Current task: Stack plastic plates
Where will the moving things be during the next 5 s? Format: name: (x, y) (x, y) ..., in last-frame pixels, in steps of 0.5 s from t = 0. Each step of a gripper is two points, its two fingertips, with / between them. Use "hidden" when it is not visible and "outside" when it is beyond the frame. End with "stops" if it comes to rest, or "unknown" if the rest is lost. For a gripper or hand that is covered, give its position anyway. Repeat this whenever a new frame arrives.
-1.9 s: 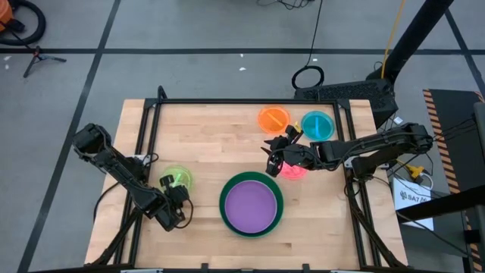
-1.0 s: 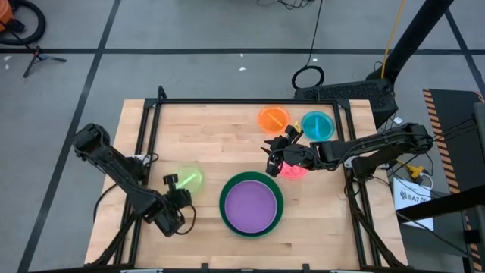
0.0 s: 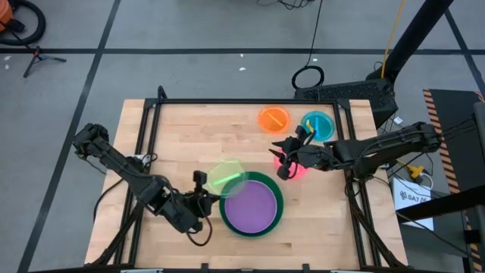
small translucent lime plate: (227, 178) (241, 197) (248, 206) stops
robot's left gripper: (220, 197)/(220, 197) (236, 215)/(236, 215) (241, 217)/(240, 220) (241, 208)/(240, 212) (237, 198)/(236, 203) (226, 186)/(225, 190) (221, 162)/(221, 167) (210, 140)/(210, 145) stops
robot's right gripper: (270, 150)/(272, 144) (277, 159)/(279, 153) (277, 160)/(279, 155) (277, 160)/(279, 154) (279, 160)/(281, 155) (281, 158)/(284, 154) (301, 149)/(306, 147) (305, 147)/(311, 145) (300, 150)/(305, 145) (297, 150)/(300, 145) (295, 149)/(298, 145)

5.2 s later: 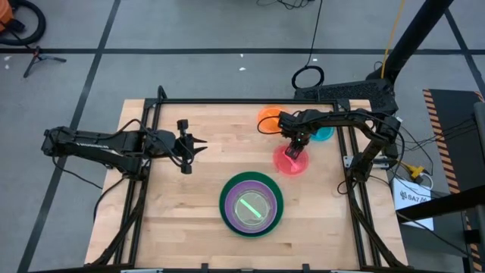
small translucent pink plate: (291, 160) (289, 158) (283, 151) (268, 152) (257, 187) (254, 196) (253, 199) (252, 202) stops
robot's left gripper: (207, 142)/(207, 147) (207, 142)/(207, 147) (207, 142)/(207, 146) (207, 142)/(208, 146) (207, 142)/(208, 146) (207, 142)/(208, 146) (207, 142)/(208, 146) (207, 142)/(208, 146) (207, 127)/(207, 132) (202, 114)/(203, 119) (201, 114)/(202, 118)
robot's right gripper: (296, 148)/(298, 146) (298, 146)/(298, 146) (296, 136)/(296, 136) (280, 138)/(280, 138) (267, 172)/(267, 172) (268, 184)/(268, 184) (267, 186)/(268, 184) (265, 193)/(267, 189) (267, 197)/(270, 194) (265, 185)/(268, 183) (263, 179)/(266, 176)

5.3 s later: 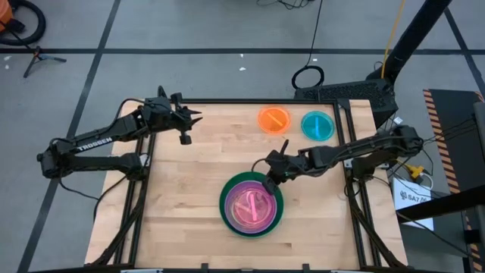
robot's right gripper: (262, 179)/(263, 179) (260, 183)/(260, 183) (270, 189)/(270, 189) (268, 189)/(268, 189) (263, 193)/(263, 193) (268, 180)/(268, 180) (269, 165)/(269, 165) (269, 136)/(269, 136) (280, 123)/(280, 123) (276, 135)/(278, 129) (273, 133)/(275, 127)

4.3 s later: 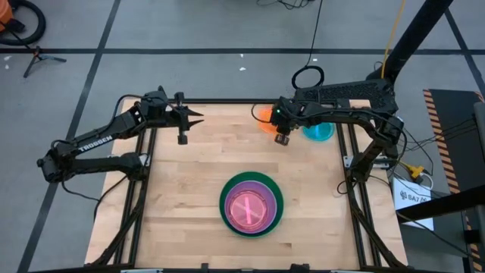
small translucent orange plate: (274, 119) (274, 118) (274, 117) (274, 116) (272, 116) (258, 127) (245, 158) (246, 175) (247, 190) (248, 204) (248, 208)
robot's right gripper: (276, 128)/(277, 125) (274, 134)/(276, 128) (271, 134)/(273, 128) (272, 130)/(272, 130) (268, 128)/(269, 128) (259, 136)/(259, 136) (251, 171)/(251, 171) (254, 191)/(254, 191) (250, 199)/(250, 199) (249, 207)/(249, 207) (249, 208)/(249, 206)

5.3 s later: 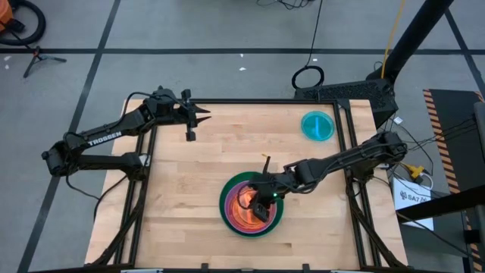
robot's right gripper: (249, 206)/(250, 203) (255, 203)/(255, 202) (250, 202)/(250, 201) (253, 189)/(253, 189) (271, 154)/(271, 154) (297, 129)/(297, 129) (301, 124)/(307, 123) (298, 129)/(304, 127) (301, 131)/(307, 130) (301, 132)/(305, 131) (296, 132)/(296, 131)

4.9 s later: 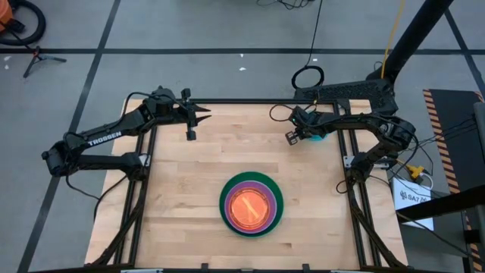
small translucent orange plate: (249, 209) (249, 209) (249, 209) (249, 209) (249, 209) (249, 209) (247, 204) (244, 197) (239, 190) stops
small translucent blue plate: (314, 124) (292, 141) (262, 175) (251, 199) (249, 202) (249, 207) (247, 205) (244, 197) (239, 190) stops
purple plate: (251, 206) (251, 206) (251, 206) (251, 206) (251, 206) (251, 206) (249, 202) (245, 194) (240, 187) stops
large dark green plate: (252, 204) (252, 204) (252, 204) (252, 204) (252, 204) (252, 204) (249, 199) (245, 191) (240, 182) stops
robot's left gripper: (211, 111)/(211, 116) (212, 109)/(212, 113) (217, 132)/(217, 136) (221, 157)/(221, 162) (214, 176)/(214, 181) (211, 191)/(211, 196) (212, 212)/(212, 217) (220, 217)/(219, 222) (217, 205)/(216, 210) (212, 187)/(212, 192) (207, 161)/(207, 166)
robot's right gripper: (299, 132)/(299, 132) (280, 132)/(280, 132) (263, 181)/(263, 181) (260, 215)/(260, 215) (254, 224)/(253, 219) (258, 233)/(257, 226) (273, 254)/(273, 247) (266, 237)/(266, 231) (257, 214)/(257, 209) (257, 194)/(257, 191) (278, 163)/(278, 162)

